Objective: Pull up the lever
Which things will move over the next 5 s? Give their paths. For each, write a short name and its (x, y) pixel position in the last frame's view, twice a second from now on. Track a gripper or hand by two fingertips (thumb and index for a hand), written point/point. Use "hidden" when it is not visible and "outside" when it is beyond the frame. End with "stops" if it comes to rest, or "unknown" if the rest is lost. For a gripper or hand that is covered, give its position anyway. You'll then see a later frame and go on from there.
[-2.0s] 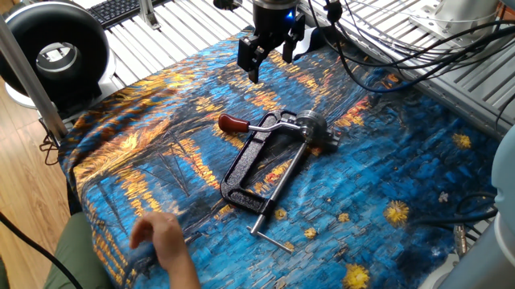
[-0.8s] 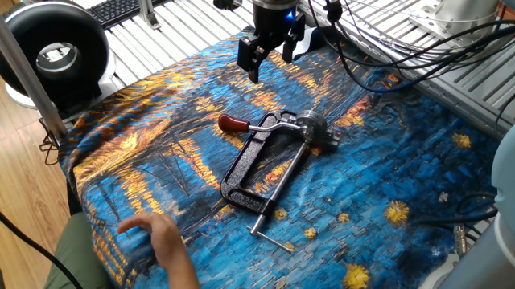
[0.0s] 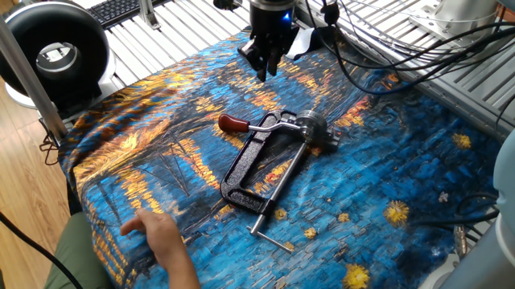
human hand: (143, 231)/(121, 234) (143, 231)/(122, 234) (143, 233)/(130, 240) (143, 233)/(129, 239) (143, 232)/(126, 237) (161, 191)/(172, 178) (154, 153)/(165, 135) (64, 151)/(62, 126) (63, 217)/(68, 194) (154, 202)/(164, 202) (152, 205)/(162, 204)
gripper: (265, 77)/(265, 77) (264, 77)/(264, 77) (265, 77)/(266, 76) (265, 77)/(265, 77) (263, 77)/(263, 76) (255, 78)/(261, 75) (248, 80)/(259, 71) (245, 84)/(256, 73) (252, 84)/(262, 72) (251, 82)/(263, 68) (236, 90)/(247, 76)

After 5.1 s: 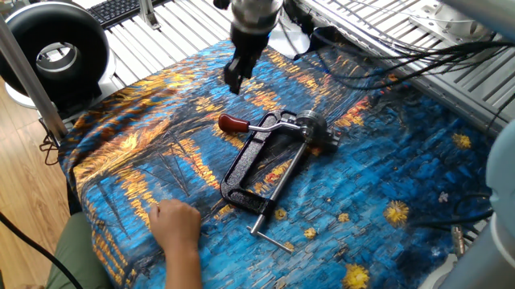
human hand: (152, 206)/(162, 204) (186, 202)/(199, 189) (220, 195)/(242, 181) (219, 194)/(240, 179) stops
gripper: (234, 91)/(245, 78) (226, 107)/(237, 93) (232, 115)/(242, 101) (233, 119)/(244, 106) (230, 126)/(240, 113) (227, 130)/(237, 117) (227, 131)/(234, 122) (236, 122)/(236, 122) (238, 114)/(238, 114) (251, 102)/(251, 102) (261, 98)/(266, 92)

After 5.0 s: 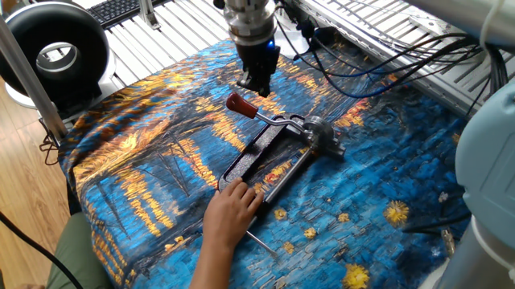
metal lever with red knob: (293, 125) (293, 125) (293, 125) (293, 125) (293, 125) (294, 125) (296, 124) (302, 124) (306, 124) (311, 126) (311, 126)
gripper: (262, 98)/(267, 92) (255, 103)/(265, 92) (237, 106)/(248, 93) (230, 108)/(242, 94) (227, 111)/(239, 97) (230, 109)/(237, 101) (236, 104)/(243, 97) (245, 99)/(251, 92) (259, 95)/(264, 88) (271, 95)/(276, 89) (266, 100)/(276, 88)

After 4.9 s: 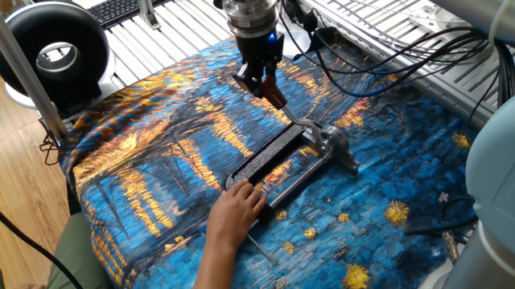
gripper: (269, 98)/(278, 89) (261, 104)/(274, 88) (264, 104)/(276, 90) (278, 101)/(287, 90) (274, 108)/(284, 99) (267, 111)/(267, 110) (264, 106)/(265, 106) (268, 104)/(268, 104) (265, 102)/(265, 101) (243, 106)/(246, 104) (245, 104)/(246, 103)

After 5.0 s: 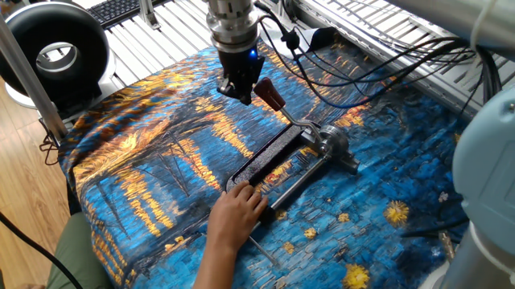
metal lever with red knob: (311, 126) (311, 126) (311, 126) (315, 128) (319, 130) (321, 130) (324, 131) (328, 132) (332, 134) (334, 136) (336, 137)
gripper: (245, 104)/(246, 103) (252, 98)/(252, 98) (259, 97)/(259, 97) (269, 97)/(269, 97) (279, 97)/(279, 97) (286, 98)/(286, 98) (294, 101)/(295, 100) (305, 101)/(306, 100) (313, 105)/(313, 105) (318, 111)/(318, 110) (326, 111)/(326, 111)

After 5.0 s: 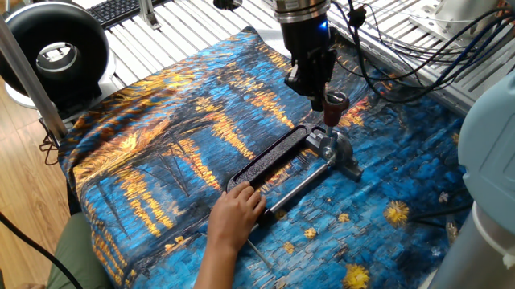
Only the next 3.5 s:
gripper: (325, 111)/(326, 111) (335, 111)/(335, 110) (338, 114)/(339, 114) (330, 114)/(330, 114) (296, 106)/(296, 106) (264, 89)/(265, 89) (256, 85)/(256, 85) (254, 89)/(254, 89)

